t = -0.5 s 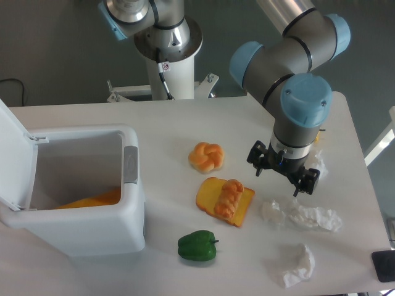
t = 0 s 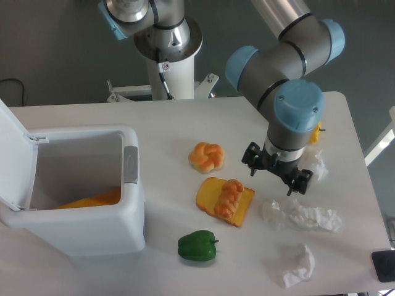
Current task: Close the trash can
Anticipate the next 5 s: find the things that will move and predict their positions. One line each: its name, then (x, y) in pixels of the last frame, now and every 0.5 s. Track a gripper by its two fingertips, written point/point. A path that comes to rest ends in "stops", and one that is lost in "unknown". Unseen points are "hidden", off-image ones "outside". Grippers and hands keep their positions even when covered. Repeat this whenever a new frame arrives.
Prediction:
white trash can lid: (7, 157) (7, 157) (7, 157) (7, 157) (7, 157) (7, 157) (7, 157) (7, 157) (7, 157) (10, 153) (18, 150)
gripper: (291, 192)/(257, 174) (256, 164)/(222, 149) (186, 134)/(149, 120) (132, 103)/(94, 86) (77, 95)/(35, 77) (43, 86)/(0, 66) (27, 95)/outside (24, 106)/outside (35, 110)/outside (53, 111)/outside (66, 118)/(10, 108)

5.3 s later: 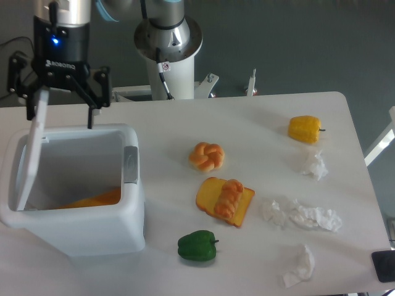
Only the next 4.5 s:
white trash can lid: (32, 151) (51, 162) (62, 168) (63, 169) (65, 170) stops
gripper: (89, 126)/(34, 118) (111, 143)/(59, 140) (135, 151)/(85, 151) (150, 160)/(101, 161) (157, 165)/(109, 167) (159, 167)/(112, 169) (159, 169)/(113, 171) (162, 168)/(114, 171) (199, 165)/(151, 166) (288, 166)/(246, 160)

